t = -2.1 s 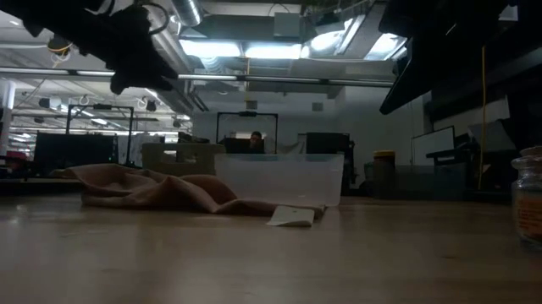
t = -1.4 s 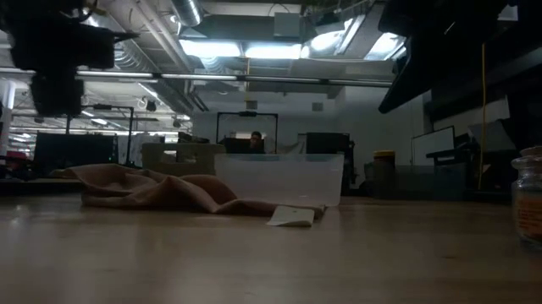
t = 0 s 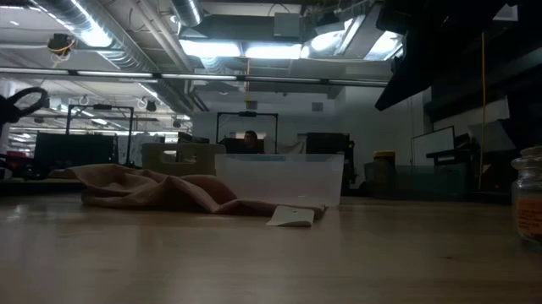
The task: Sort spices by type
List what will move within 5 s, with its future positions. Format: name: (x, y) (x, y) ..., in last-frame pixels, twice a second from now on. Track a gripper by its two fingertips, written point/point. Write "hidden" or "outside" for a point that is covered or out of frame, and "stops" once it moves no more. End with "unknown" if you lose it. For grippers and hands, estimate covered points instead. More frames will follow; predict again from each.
red spice packet: hidden hidden hidden (17, 203) (58, 176) (119, 133) (180, 94) (202, 82) (206, 75) stops
robot's left gripper: outside outside outside outside (46, 181)/(46, 181) (115, 139)/(115, 139) (172, 107)/(172, 107) (192, 96)/(192, 96) (197, 86)/(197, 86) stops
robot's right gripper: (379, 90)/(376, 98) (379, 91)/(376, 98) (379, 91)/(376, 98) (368, 82)/(366, 91) (320, 71)/(316, 82) (274, 55)/(267, 62) (256, 27)/(250, 31) (243, 21)/(241, 22) (240, 60)/(240, 57) (236, 49)/(236, 48) (235, 48)/(235, 48)

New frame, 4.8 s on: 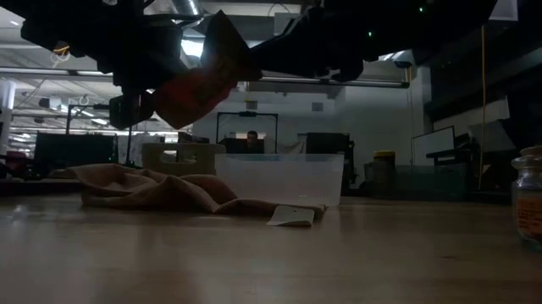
red spice packet: (207, 75) (209, 77) (227, 100) (229, 121) (231, 123) (233, 126) (234, 131) (228, 107) (220, 75) (208, 122) (211, 148)
robot's left gripper: (196, 87)/(196, 87) (197, 87)/(197, 87) (200, 94)/(200, 82) (208, 107)/(211, 84) (223, 96)/(231, 74) (237, 123)/(246, 107) (244, 121)/(245, 120) (238, 95)/(238, 94) (223, 59)/(223, 58) (215, 116)/(215, 116) (219, 141)/(220, 141)
robot's right gripper: (235, 46)/(235, 46) (235, 46)/(235, 46) (238, 62)/(238, 62) (245, 88)/(245, 88) (248, 91)/(248, 91) (248, 91)/(248, 91) (248, 94)/(249, 94) (242, 78)/(247, 82) (265, 17)/(270, 30) (272, 23)/(277, 34) (275, 33)/(279, 43)

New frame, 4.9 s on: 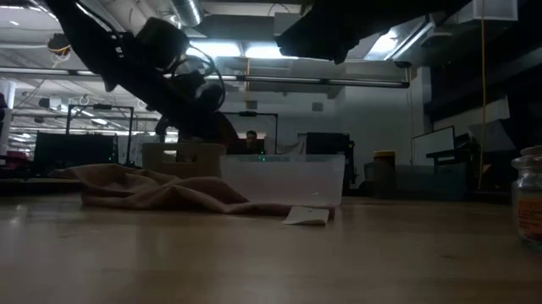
red spice packet: (212, 146) (210, 155) (209, 158) stops
robot's left gripper: (220, 137)/(221, 137) (219, 147)/(221, 146) (214, 151)/(221, 149) (217, 134)/(226, 129) (220, 85)/(225, 77) (177, 66)/(174, 54) (92, 11)/outside outside outside outside outside
robot's right gripper: (275, 33)/(279, 43) (276, 36)/(280, 46) (276, 36)/(280, 46) (279, 44)/(283, 53) (279, 45)/(283, 54) (280, 45)/(283, 54) (283, 53)/(286, 61) (282, 44)/(285, 59) stops

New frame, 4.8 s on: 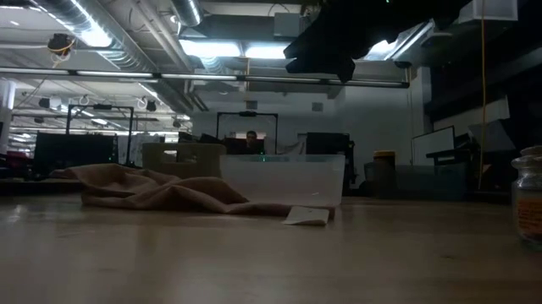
brown spice packet: hidden hidden hidden hidden hidden hidden (112, 66) (137, 98) (166, 135) (184, 154) (187, 154)
robot's left gripper: outside outside outside outside outside outside (98, 48)/(98, 48) (185, 103)/(185, 103) (189, 147)/(189, 147) (185, 163)/(185, 163) (187, 155)/(187, 154)
robot's right gripper: (282, 44)/(285, 59) (282, 44)/(285, 59) (282, 45)/(285, 60) (282, 44)/(285, 59) (281, 34)/(284, 50) (303, 10)/(303, 26) (326, 17)/(324, 33) (327, 19)/(325, 34) (331, 26)/(329, 40) (336, 36)/(334, 49) (336, 36)/(334, 49)

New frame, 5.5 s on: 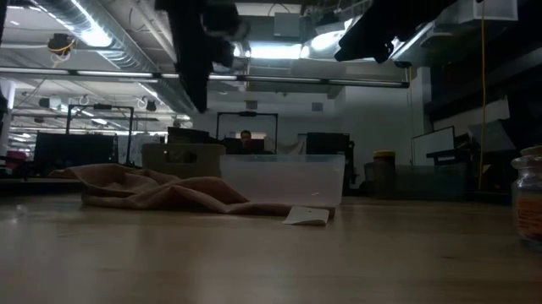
glass spice jar with orange label: (537, 198) (537, 198) (537, 198) (537, 198) (537, 198) (537, 198) (537, 198) (537, 198) (520, 188) (430, 160) (315, 121)
robot's left gripper: (201, 111)/(201, 109) (205, 54)/(205, 47) (240, 40)/(239, 31) (242, 56)/(240, 46) (245, 59)/(244, 47) (243, 66)/(241, 54) (243, 66)/(241, 55) (243, 66)/(241, 55) (243, 66)/(241, 55) (246, 61)/(244, 50) (246, 57)/(243, 45)
robot's right gripper: (338, 35)/(335, 48) (371, 10)/(358, 36) outside outside outside/(505, 3) outside/(503, 93) outside/(493, 126) outside/(500, 182) outside/(515, 195) (427, 161)/(398, 173) (303, 95)/(296, 109)

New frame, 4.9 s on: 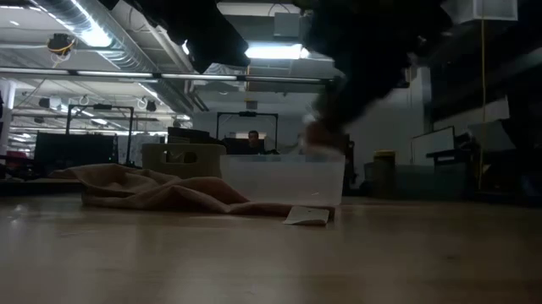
glass spice jar with orange label: (325, 131) (286, 98) (300, 138) (305, 171) hidden hidden hidden hidden hidden hidden hidden
robot's left gripper: (246, 61)/(244, 50) (244, 39)/(240, 29) (240, 72)/(237, 63) (239, 76)/(235, 68) (238, 77)/(235, 69) (238, 77)/(235, 69) (238, 77)/(235, 69) (237, 78)/(234, 70) (242, 64)/(238, 54) (236, 54)/(229, 43) (236, 54)/(230, 43)
robot's right gripper: (321, 113)/(311, 127) (277, 84)/(278, 90) (294, 138)/(300, 139) (292, 173)/(298, 173) (292, 177)/(299, 176) (298, 162)/(306, 163) (326, 120)/(330, 125) (387, 76)/(371, 90) outside/(501, 22) outside outside

